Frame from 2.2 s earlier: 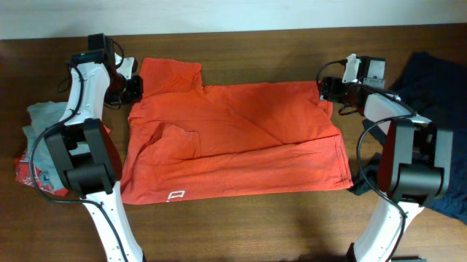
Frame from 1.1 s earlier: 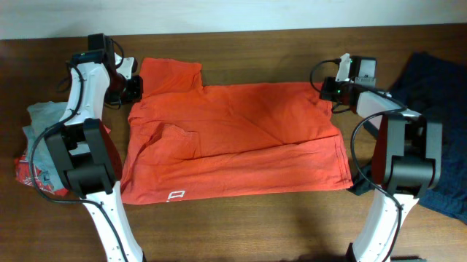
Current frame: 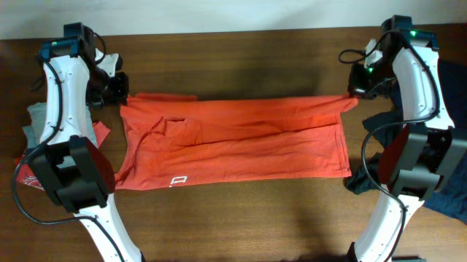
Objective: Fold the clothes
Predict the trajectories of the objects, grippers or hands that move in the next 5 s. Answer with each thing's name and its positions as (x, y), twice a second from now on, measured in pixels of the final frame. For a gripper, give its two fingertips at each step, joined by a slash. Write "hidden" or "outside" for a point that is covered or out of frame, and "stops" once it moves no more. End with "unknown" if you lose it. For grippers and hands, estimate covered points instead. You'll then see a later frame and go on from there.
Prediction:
red T-shirt with white lettering: (231, 140) (229, 146) (228, 152) stops
robot's left gripper: (126, 104)/(126, 104) (128, 127)/(128, 127) (134, 151)/(134, 151) (139, 164)/(139, 164) (108, 144)/(144, 136) (109, 153)/(144, 144) (101, 176)/(143, 168) (99, 174)/(142, 167) (98, 162)/(139, 152) (113, 129)/(146, 118) (123, 117)/(149, 106)
robot's right gripper: (352, 97)/(352, 97) (355, 114)/(355, 114) (350, 138)/(350, 138) (347, 143)/(354, 145) (373, 121)/(383, 122) (392, 139)/(409, 141) (386, 148)/(403, 150) (385, 149)/(401, 152) stops

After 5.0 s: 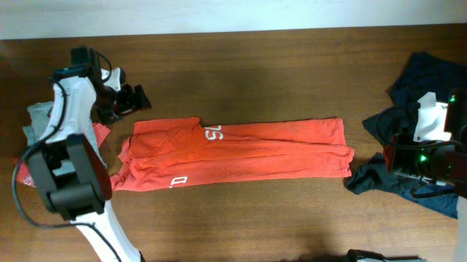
robot's left gripper: (123, 117)/(149, 106) (130, 125)/(151, 116) (140, 125)/(142, 125) (142, 112)/(142, 112) (184, 123)/(184, 123) (211, 136)/(211, 136) (217, 136)/(219, 136) (214, 132)/(234, 136) (158, 110)/(185, 113) (116, 121)/(146, 117) (120, 127)/(149, 123)
robot's right gripper: (384, 151)/(401, 154) (384, 151)/(401, 154) (384, 151)/(401, 154) (384, 150)/(401, 153) (384, 150)/(401, 153) (384, 150)/(401, 153) (384, 151)/(401, 153) (384, 151)/(401, 153) (363, 139)/(388, 142) (339, 139)/(359, 144) (334, 145)/(353, 150)

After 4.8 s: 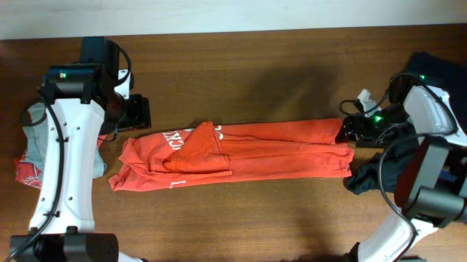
robot's left gripper: (120, 127)/(148, 123) (121, 127)/(149, 123) (121, 127)/(149, 123) (121, 128)/(149, 123) (121, 133)/(149, 128) (121, 133)/(149, 128) (121, 133)/(149, 128) (121, 133)/(149, 128) (119, 135)/(153, 130) (146, 156)/(178, 152) (149, 162)/(179, 159)
robot's right gripper: (336, 142)/(355, 146) (333, 147)/(352, 151) (323, 150)/(335, 151) (332, 151)/(332, 151) (358, 132)/(359, 132) (286, 132)/(287, 131) (262, 140)/(263, 140) (243, 153)/(252, 147) (283, 125)/(297, 121) (330, 116)/(349, 115) (329, 116)/(349, 115)

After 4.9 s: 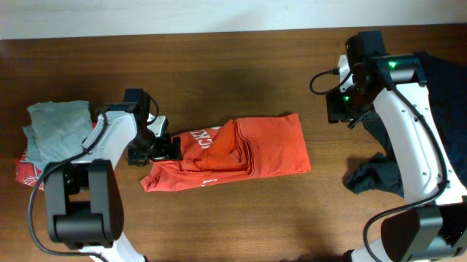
red T-shirt with white lettering: (231, 151) (231, 152) (221, 153) (180, 151) (173, 146) (188, 150) stops
robot's left gripper: (148, 161)/(179, 158) (152, 163)/(176, 161) (164, 165)/(165, 165) (97, 146)/(99, 145) (142, 113)/(143, 113) (180, 119)/(182, 119) (189, 128)/(195, 129) (191, 135)/(203, 137) (181, 133)/(195, 135) (188, 135)/(194, 136) (177, 187)/(183, 186)
robot's right gripper: (329, 116)/(349, 115) (330, 117)/(349, 116) (330, 117)/(349, 116) (329, 117)/(349, 116) (330, 117)/(349, 116) (330, 118)/(349, 117) (330, 118)/(349, 117) (330, 118)/(349, 117) (329, 117)/(348, 116) (302, 120)/(307, 118) (301, 121)/(307, 119)

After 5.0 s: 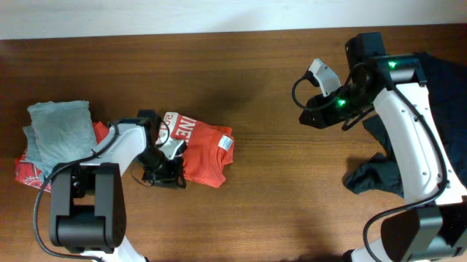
robot's left gripper: (177, 187)/(183, 186) (173, 206)/(178, 205) (161, 162)/(171, 162) (157, 162)/(168, 163) (157, 161)/(168, 161) (167, 128)/(179, 128) (167, 131)/(179, 130) (157, 143)/(170, 142) (157, 167)/(168, 164) (139, 91)/(160, 92) (151, 111)/(169, 111)

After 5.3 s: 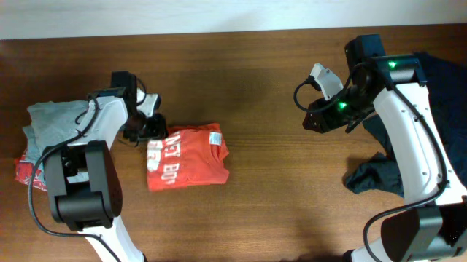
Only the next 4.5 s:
red T-shirt with white lettering: (186, 157) (186, 178) (185, 175) (185, 175) (185, 175) (164, 158) (144, 140) (120, 127) (83, 133) (56, 139)
robot's left gripper: (150, 137)/(165, 136) (147, 176)/(156, 174) (138, 140)/(159, 137) (160, 136)/(184, 144) (161, 149)/(183, 154) (184, 169)/(186, 169) (175, 148)/(176, 148) (110, 115)/(113, 115) (71, 122)/(75, 121) (28, 131)/(31, 129)

